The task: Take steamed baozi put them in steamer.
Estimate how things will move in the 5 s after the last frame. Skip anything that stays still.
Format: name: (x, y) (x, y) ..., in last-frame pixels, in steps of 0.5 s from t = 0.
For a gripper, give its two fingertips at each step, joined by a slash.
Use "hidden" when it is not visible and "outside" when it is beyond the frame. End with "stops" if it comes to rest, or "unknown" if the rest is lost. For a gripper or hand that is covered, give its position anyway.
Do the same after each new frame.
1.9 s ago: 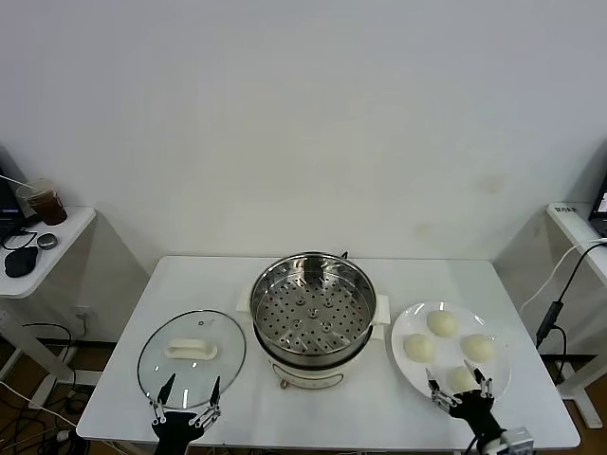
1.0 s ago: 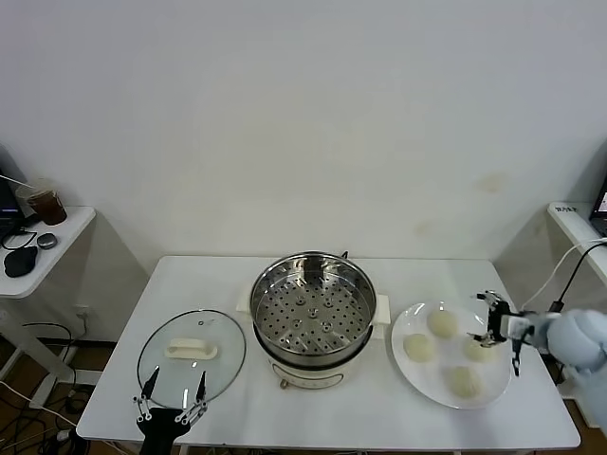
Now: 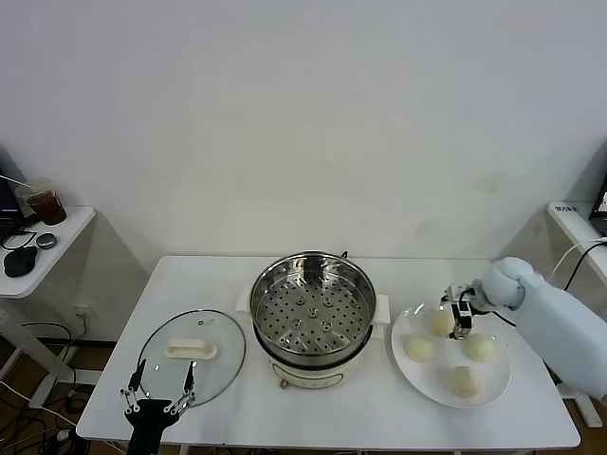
white baozi: (442, 323) (441, 322) (441, 319) (443, 281) (367, 260) (313, 273) (312, 278) (308, 282) stops
robot's left gripper: (143, 360)/(188, 362) (139, 359)/(185, 361) (139, 359)/(185, 361) (136, 351)/(183, 354) (130, 356)/(177, 359) (119, 355)/(167, 358) (115, 353)/(163, 356) (112, 353)/(161, 355) (114, 347)/(163, 350) (114, 341)/(163, 345) (115, 341)/(164, 345)
robot's right gripper: (439, 307)/(444, 338) (439, 312)/(444, 336) (440, 311)/(444, 332) (436, 267)/(441, 289) (356, 233)/(369, 255) (300, 270)/(322, 285) (299, 276)/(322, 284) (293, 278)/(326, 287) (316, 248)/(347, 268) (403, 253)/(420, 286) (430, 299)/(444, 333)

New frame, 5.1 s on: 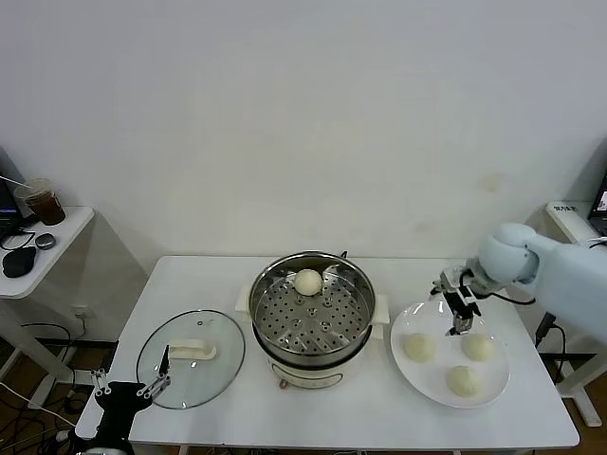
white baozi: (419, 347) (419, 347) (419, 347) (418, 345) (425, 323) (396, 307) (342, 296) (297, 289) (288, 295) (280, 300) (276, 302)
robot's left gripper: (114, 342)/(163, 346) (112, 344)/(161, 348) (111, 345)/(160, 349) (111, 346)/(160, 349) (113, 341)/(161, 345) (121, 335)/(169, 340) (114, 333)/(162, 337) (113, 331)/(161, 335) (112, 331)/(160, 334) (110, 331)/(159, 334) (116, 331)/(164, 335)
robot's right gripper: (432, 305)/(446, 339) (427, 324)/(438, 358) (417, 332)/(426, 365) (413, 336)/(420, 361) (423, 325)/(428, 345) (406, 261)/(410, 284) (335, 262)/(337, 285) (293, 286)/(296, 308) (275, 295)/(277, 320) (283, 280)/(289, 313) (372, 278)/(384, 312)

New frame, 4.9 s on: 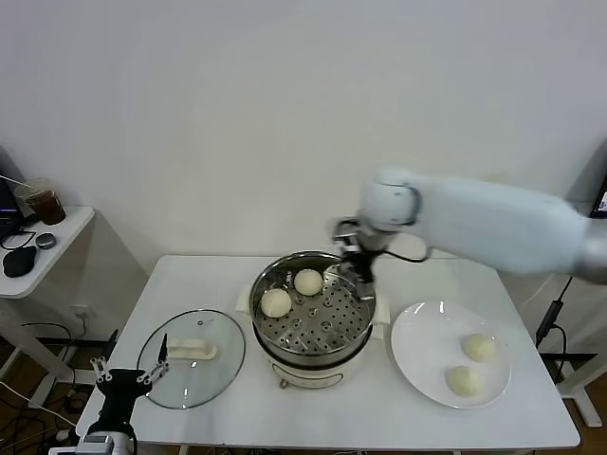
white baozi: (464, 381) (464, 381) (464, 381) (464, 381) (464, 380) (459, 354) (427, 300) (355, 307) (310, 319) (306, 331) (306, 331)
robot's left gripper: (114, 330)/(162, 334) (119, 334)/(167, 339) (121, 339)/(168, 343) (124, 339)/(171, 343) (123, 338)/(170, 343) (121, 334)/(169, 339) (118, 329)/(166, 334) (112, 331)/(160, 334) (103, 331)/(153, 333) stops
robot's right gripper: (350, 275)/(361, 309) (436, 309)/(452, 344) (459, 346)/(474, 382) (462, 362)/(475, 398) (459, 370)/(468, 397) (458, 350)/(465, 373) (421, 277)/(428, 300) (329, 277)/(346, 298) (298, 317)/(321, 329) (294, 332)/(319, 339) (291, 314)/(327, 327)

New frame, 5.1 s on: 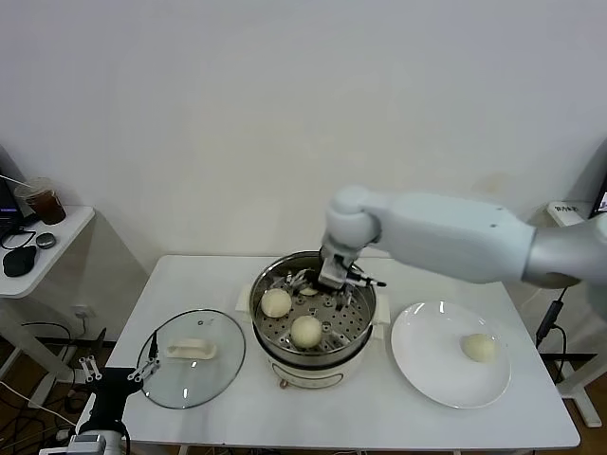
white baozi: (479, 347) (479, 347) (479, 347) (479, 347) (479, 347) (470, 328) (461, 308) (439, 291) (367, 282) (335, 289) (335, 299)
robot's left gripper: (102, 328)/(152, 331) (110, 325)/(158, 329) (115, 328)/(163, 332) (116, 332)/(163, 336) (116, 332)/(163, 336) (115, 332)/(162, 336) (114, 330)/(162, 334) (121, 323)/(168, 328) (119, 323)/(167, 327) stops
robot's right gripper: (297, 302)/(333, 318) (388, 263)/(409, 294) (457, 300)/(470, 333) (481, 324)/(492, 358) (479, 330)/(488, 363) (474, 338)/(480, 361) (477, 333)/(481, 349) (434, 276)/(438, 294) (354, 266)/(356, 285) (338, 285)/(340, 304) (337, 295)/(339, 314)

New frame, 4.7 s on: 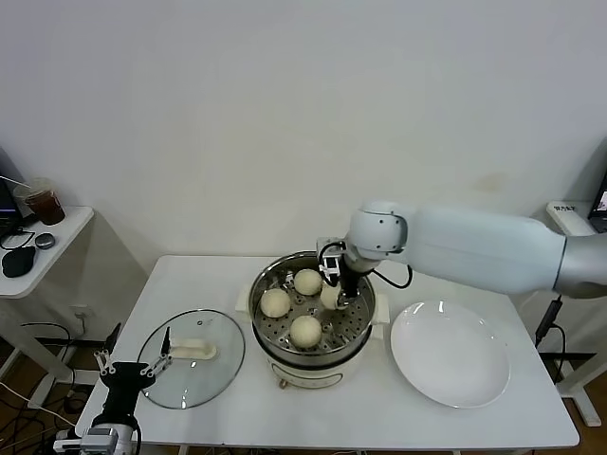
glass lid with white handle: (192, 358) (192, 358) (192, 358) (192, 358) (192, 358) (192, 358) (192, 358) (192, 358) (192, 358) (188, 358) (168, 340)
robot's left gripper: (117, 324)/(164, 327) (116, 324)/(163, 327) (117, 323)/(164, 327) (116, 323)/(164, 326) (122, 322)/(171, 326) (109, 325)/(154, 338) (164, 338)/(177, 360) (182, 335)/(187, 356) (187, 321)/(189, 340) (185, 326)/(187, 332) (166, 317)/(167, 320)
robot's right gripper: (336, 290)/(338, 309) (338, 297)/(339, 317) (337, 278)/(337, 313) (337, 247)/(323, 282) (377, 233)/(346, 261) (486, 281)/(443, 289) (525, 331)/(480, 331) (521, 353)/(477, 351) (516, 358)/(473, 357) (507, 360)/(465, 359) (496, 360)/(454, 360)

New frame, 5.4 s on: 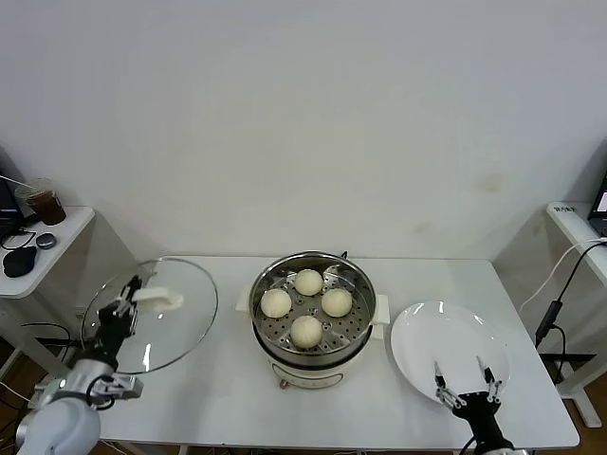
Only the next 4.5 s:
glass lid with white handle: (150, 315) (225, 299) (278, 292) (306, 298) (311, 301) stops
robot's left gripper: (136, 279)/(138, 282) (206, 253)/(208, 257) (279, 250)/(279, 253) (302, 255)/(302, 259) (306, 263)/(306, 267) (307, 265)/(307, 269) (309, 266)/(315, 286) (243, 295)/(282, 318) (170, 370)/(215, 374) (150, 404)/(195, 403)
robot's right gripper: (482, 359)/(442, 362) (467, 358)/(428, 362) (462, 356)/(423, 360) (461, 357)/(422, 361) (460, 358)/(421, 363) (459, 358)/(420, 363) (457, 360)/(418, 366) (453, 361)/(414, 367) (440, 373)/(402, 380) (433, 384)/(395, 391)

